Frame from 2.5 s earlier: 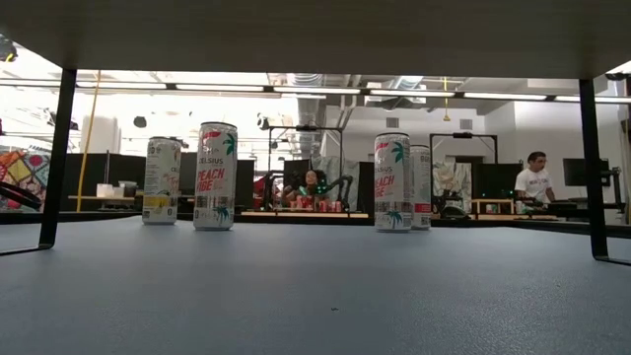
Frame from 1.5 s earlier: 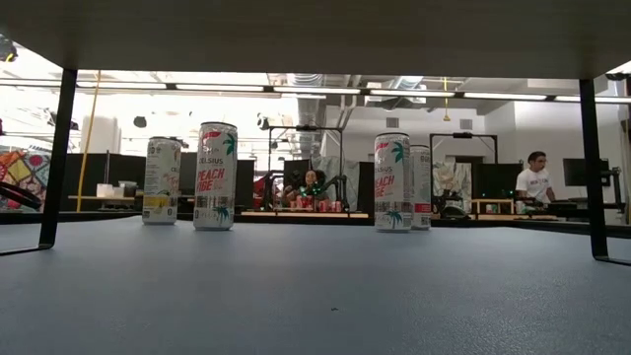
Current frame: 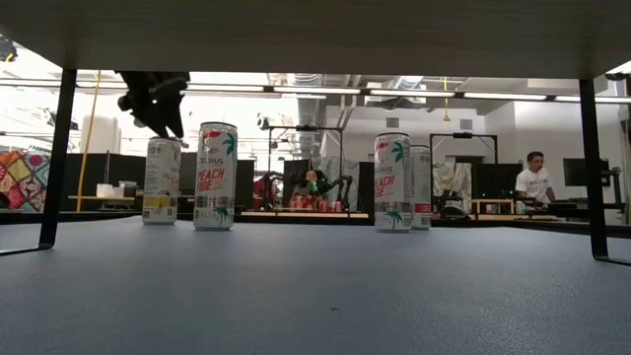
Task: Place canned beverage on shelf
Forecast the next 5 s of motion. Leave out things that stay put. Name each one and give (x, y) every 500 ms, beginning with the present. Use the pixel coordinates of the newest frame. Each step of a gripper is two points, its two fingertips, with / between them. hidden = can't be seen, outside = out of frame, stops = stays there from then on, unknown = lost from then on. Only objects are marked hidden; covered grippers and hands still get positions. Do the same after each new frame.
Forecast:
white and yellow Celsius can: (162, 181) (162, 181) (163, 181) (179, 150) hidden hidden hidden hidden hidden hidden hidden
black gripper: (168, 139)/(182, 138) (165, 152)/(179, 151) (163, 165)/(176, 165) (177, 132)/(191, 127) outside outside outside outside outside outside outside

